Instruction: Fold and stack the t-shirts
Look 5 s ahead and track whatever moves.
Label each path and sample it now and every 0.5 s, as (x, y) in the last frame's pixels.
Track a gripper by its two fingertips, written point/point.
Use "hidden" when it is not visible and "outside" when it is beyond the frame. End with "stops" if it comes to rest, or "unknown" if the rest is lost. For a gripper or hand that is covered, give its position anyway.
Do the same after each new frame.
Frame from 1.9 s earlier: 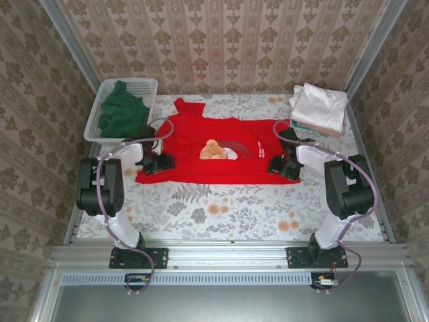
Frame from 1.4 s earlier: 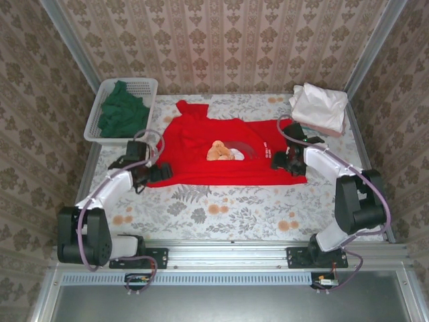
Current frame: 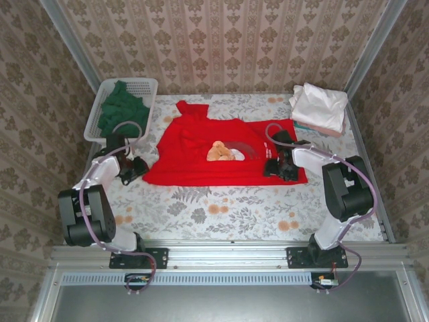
red t-shirt with teddy bear print: (227, 152) (223, 155) (220, 159) (212, 168) (211, 170) (211, 170) (217, 171) (220, 171) stops
robot's left gripper: (140, 175)/(146, 171) (145, 168)/(157, 164) (175, 172)/(187, 170) (162, 194)/(176, 191) (155, 137)/(179, 134) (156, 133)/(174, 130) (180, 130)/(186, 129) (187, 128)/(201, 127) (165, 120)/(175, 118) (177, 122)/(178, 122) (168, 103)/(168, 103)
robot's right gripper: (269, 176)/(287, 179) (266, 170)/(284, 173) (261, 178)/(279, 180) (270, 192)/(289, 193) (265, 138)/(283, 140) (265, 126)/(280, 127) (276, 134)/(277, 134) (292, 138)/(292, 138) (286, 132)/(287, 132) stops

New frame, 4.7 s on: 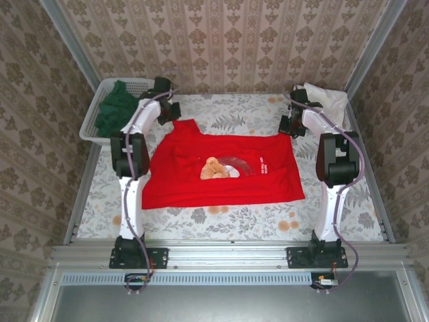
red t-shirt with teddy bear print: (221, 170) (221, 169) (221, 173) (221, 180) stops
robot's left gripper: (174, 118)/(174, 118) (166, 124)/(166, 124) (158, 138)/(158, 138) (158, 168)/(158, 168) (156, 175)/(156, 175) (156, 178)/(156, 178) (158, 184)/(159, 184) (156, 186)/(156, 186) (155, 187)/(155, 187) (153, 189)/(157, 187) (150, 182)/(159, 178)
robot's right gripper: (285, 133)/(286, 133) (284, 136)/(284, 136) (290, 141)/(291, 141) (290, 155)/(291, 156) (291, 158)/(292, 158) (291, 161)/(298, 164) (255, 150)/(262, 151) (262, 165)/(270, 166) (269, 174)/(278, 175) (282, 167)/(292, 169) (280, 168)/(289, 169)

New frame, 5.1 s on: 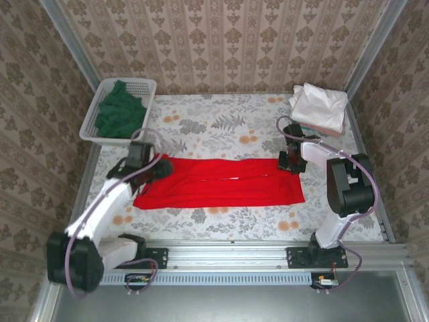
robot's left gripper: (158, 172)/(168, 168) (205, 164)/(213, 163) (198, 159)/(205, 157) (175, 150)/(194, 145) (148, 177)/(160, 171) (154, 181)/(166, 177) (164, 176)/(169, 176) (169, 168)/(169, 168) (174, 186)/(182, 187) (156, 193)/(170, 190) (177, 186)/(177, 186)
robot's right gripper: (282, 169)/(290, 170) (290, 174)/(292, 175) (290, 170)/(297, 172) (273, 167)/(280, 168) stops

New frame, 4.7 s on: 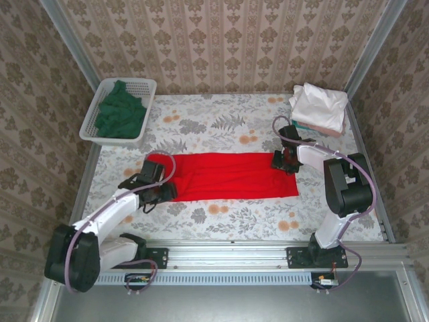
robot's left gripper: (161, 196)/(173, 193) (178, 179)/(178, 179) (167, 174)/(178, 171) (144, 176)/(156, 167) (154, 160)/(162, 155) (162, 157)/(162, 157) (160, 150)/(160, 150) (154, 147)/(155, 146) (155, 158)/(165, 155) (168, 168)/(179, 167) (162, 169)/(163, 169)
robot's right gripper: (276, 166)/(284, 169) (276, 166)/(284, 169) (275, 166)/(284, 168) (227, 169)/(243, 162) (181, 177)/(187, 162) (174, 178)/(175, 167) (177, 180)/(177, 178) (186, 188)/(186, 187) (187, 190)/(187, 189) (194, 197)/(193, 194) (194, 196)/(193, 194)

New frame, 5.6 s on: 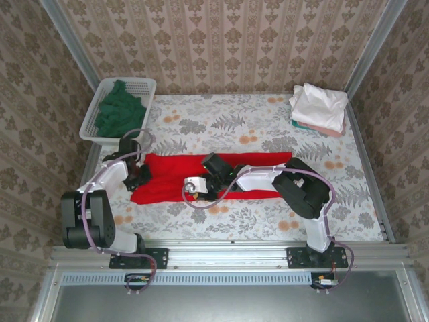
red t-shirt with teddy bear print: (216, 176) (215, 176) (214, 176) (214, 176) (217, 172) (224, 164) (227, 159) (226, 161) (224, 169) (225, 169) (226, 165)
robot's left gripper: (144, 182)/(144, 182) (140, 174)/(140, 174) (136, 158)/(139, 157) (150, 177)/(157, 174) (165, 176)/(172, 174) (185, 140)/(192, 138) (166, 133)/(183, 129) (159, 163)/(181, 157) (169, 157)/(188, 152) (187, 153)/(201, 149) (202, 129)/(216, 127)
robot's right gripper: (194, 197)/(194, 194) (194, 197)/(194, 195) (191, 191)/(190, 187) (192, 194)/(191, 189) (223, 168)/(227, 160) (237, 188)/(245, 181) (240, 176)/(249, 171) (245, 181)/(253, 177) (227, 195)/(236, 190) (251, 182)/(261, 178) (234, 200)/(244, 197)

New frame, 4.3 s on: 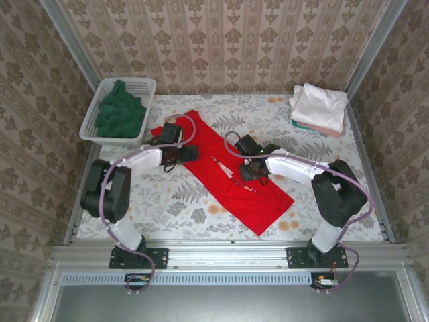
robot's left gripper: (177, 160)/(194, 156) (198, 137)/(211, 133) (189, 139)/(208, 137) (171, 165)/(192, 165) (169, 178)/(190, 177) (170, 179)/(191, 177) (170, 178)/(191, 176) (170, 177)/(191, 175) (169, 178)/(190, 176) (197, 181)/(214, 185) (202, 194)/(207, 195)
robot's right gripper: (245, 176)/(255, 173) (245, 193)/(255, 190) (227, 183)/(238, 180) (230, 176)/(235, 175) (231, 176)/(231, 176) (227, 181)/(236, 178) (235, 195)/(243, 193) (219, 198)/(226, 195) (234, 188)/(241, 187) (251, 198)/(256, 197) (251, 194)/(251, 194)

